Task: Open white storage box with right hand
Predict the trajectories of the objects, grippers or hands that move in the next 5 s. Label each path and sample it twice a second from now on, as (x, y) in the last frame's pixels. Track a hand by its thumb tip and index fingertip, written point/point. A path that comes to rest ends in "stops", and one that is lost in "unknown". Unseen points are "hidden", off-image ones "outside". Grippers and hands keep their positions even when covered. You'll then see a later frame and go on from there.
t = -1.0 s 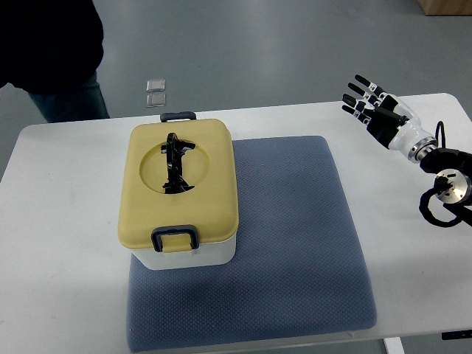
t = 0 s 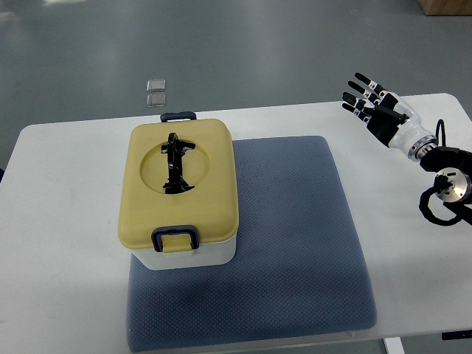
white and black robot hand: (365, 111)/(356, 74) (367, 111)/(358, 74) (369, 104)/(361, 67) (333, 60)/(342, 14) (288, 50)/(281, 9) (230, 117)/(168, 65) (208, 137)/(134, 107) (195, 153)/(122, 139) (195, 160)/(142, 163) (191, 161)/(149, 166) (188, 161)/(156, 170)

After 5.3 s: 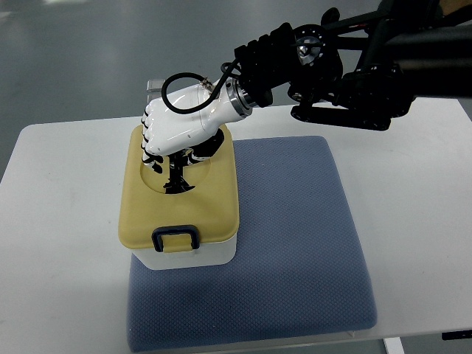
yellow lid with black handle: (178, 182) (176, 180) (169, 176) (199, 131) (257, 95) (309, 130) (306, 158) (300, 174) (301, 180) stops
white and black robot hand: (186, 161)/(160, 172) (183, 155)/(164, 163) (178, 143)/(155, 151) (216, 96)/(195, 98) (281, 62)/(263, 58) (336, 106)/(319, 100) (330, 136)/(314, 129) (320, 153)/(289, 142) (318, 163)/(280, 148) (316, 118)/(285, 90) (330, 79)/(309, 38)

